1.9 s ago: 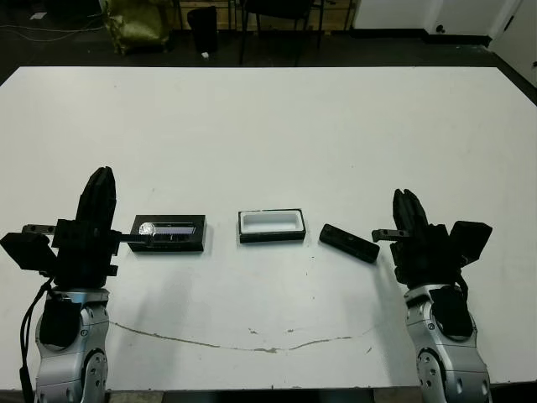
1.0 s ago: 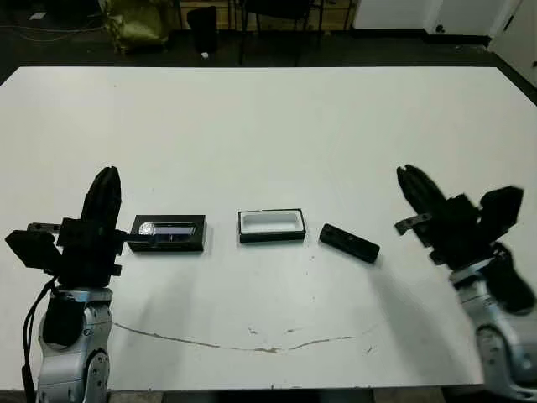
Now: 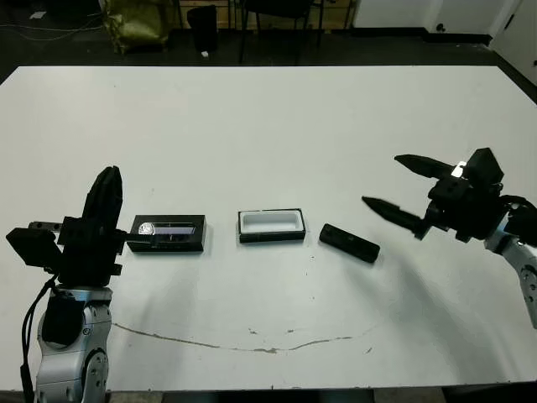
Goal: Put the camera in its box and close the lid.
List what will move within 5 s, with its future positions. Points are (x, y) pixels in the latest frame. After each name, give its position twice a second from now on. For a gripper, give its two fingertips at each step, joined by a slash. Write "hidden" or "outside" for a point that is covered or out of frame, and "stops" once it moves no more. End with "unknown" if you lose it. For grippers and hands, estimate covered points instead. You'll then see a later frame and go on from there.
small black camera: (349, 243) (349, 243) (349, 243) (349, 243) (349, 243) (348, 244) (347, 243) (352, 236) (366, 154) (305, 145) (291, 178)
right gripper: (362, 197)/(394, 157) (357, 221)/(385, 181) (352, 244)/(378, 203) (348, 262)/(367, 214) (348, 264)/(367, 219) (348, 264)/(362, 232) (349, 261)/(357, 240) (353, 252)/(361, 233) (368, 171)/(373, 151) (314, 162)/(316, 137) (301, 191)/(300, 167)

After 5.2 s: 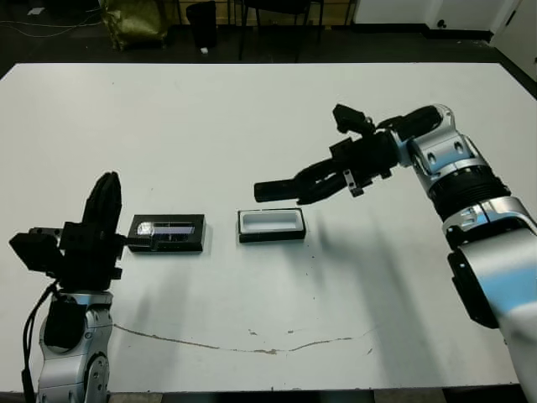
small black camera: (285, 191) (295, 204) (289, 214) (286, 217) (283, 218) (281, 218) (278, 219) (272, 221) stops
right gripper: (296, 203)/(293, 179) (306, 216)/(301, 193) (301, 226)/(295, 204) (297, 229)/(292, 207) (294, 229)/(289, 207) (292, 229)/(287, 207) (290, 230)/(284, 207) (285, 231)/(279, 208) (283, 231)/(277, 209) (282, 238)/(272, 208) (284, 244)/(268, 194)

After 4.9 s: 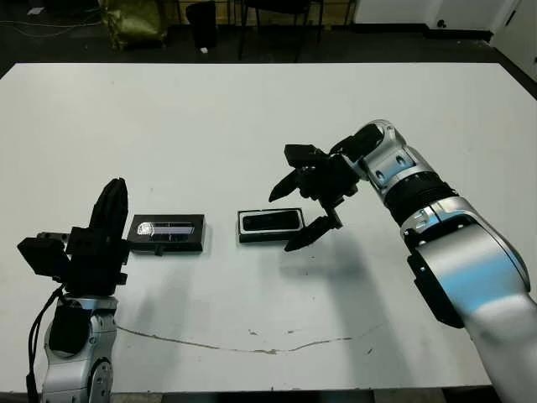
right gripper: (284, 250)/(268, 201) (281, 217)/(266, 166) (289, 167)/(314, 111) (281, 177)/(294, 154) (279, 181)/(285, 172) (279, 186)/(284, 178) (278, 196)/(282, 189) (279, 207)/(283, 200) (288, 200)/(293, 194) (300, 182)/(307, 176) (359, 154)/(367, 149)

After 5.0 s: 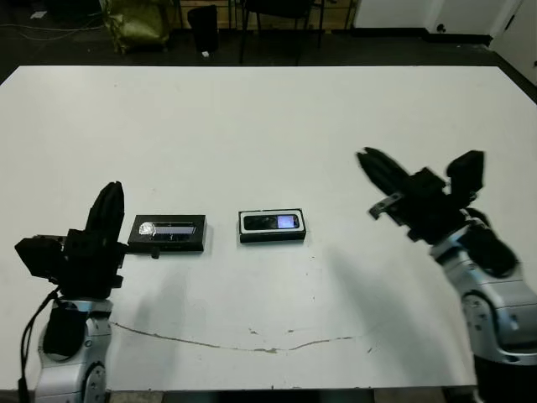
left gripper: (112, 182)/(119, 181) (100, 136)/(108, 138) (133, 140)/(144, 169) (151, 153)/(155, 214) (171, 165)/(161, 222) (188, 175)/(177, 229) (187, 187)/(174, 241) (186, 201)/(172, 253) (180, 207)/(166, 259) (174, 213)/(160, 266) (168, 216)/(155, 268)
right gripper: (357, 153)/(364, 148) (400, 167)/(407, 164) (409, 170)/(417, 167) (406, 168)/(414, 166) (401, 173)/(408, 171) (398, 178)/(407, 176) (398, 181)/(406, 178) (399, 182)/(407, 180) (399, 184)/(407, 181) stops

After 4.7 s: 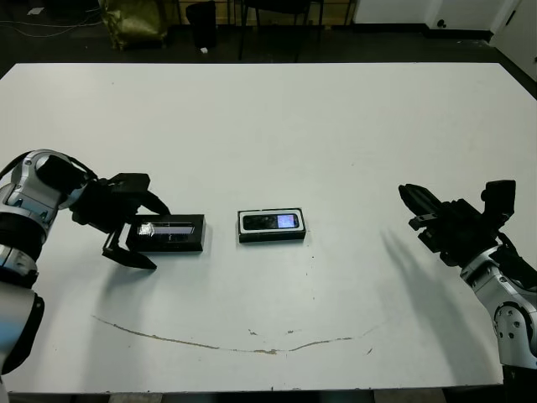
black printed box lid: (167, 233) (167, 233) (168, 232) (172, 228) (183, 208) (208, 184) (231, 191) (248, 213) (257, 217) (263, 218) (269, 219)
left gripper: (171, 216)/(157, 269) (165, 216)/(153, 268) (161, 216)/(153, 262) (158, 215)/(159, 249) (167, 194)/(170, 230) (189, 172)/(198, 207) (211, 180)/(220, 214) (229, 202)/(235, 235) (239, 206)/(244, 239) (246, 207)/(249, 240) (252, 207)/(255, 241)
right gripper: (399, 186)/(407, 184) (396, 187)/(404, 184) (395, 187)/(403, 185) (394, 188)/(403, 186) (386, 193)/(394, 191) (371, 204)/(379, 201) (369, 203)/(378, 201) (378, 194)/(387, 193) (383, 190)/(391, 189) stops

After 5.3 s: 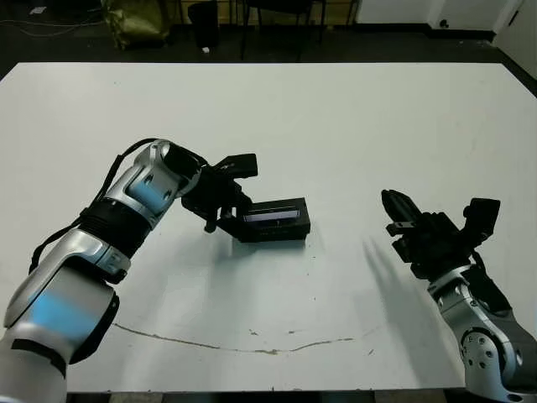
left gripper: (255, 207)/(258, 241) (256, 208)/(259, 242) (256, 209)/(260, 244) (259, 210)/(262, 245) (284, 209)/(274, 264) (279, 192)/(276, 246) (281, 189)/(282, 243) (283, 187)/(286, 239) (283, 185)/(290, 234) (280, 175)/(298, 206) (267, 154)/(277, 166)

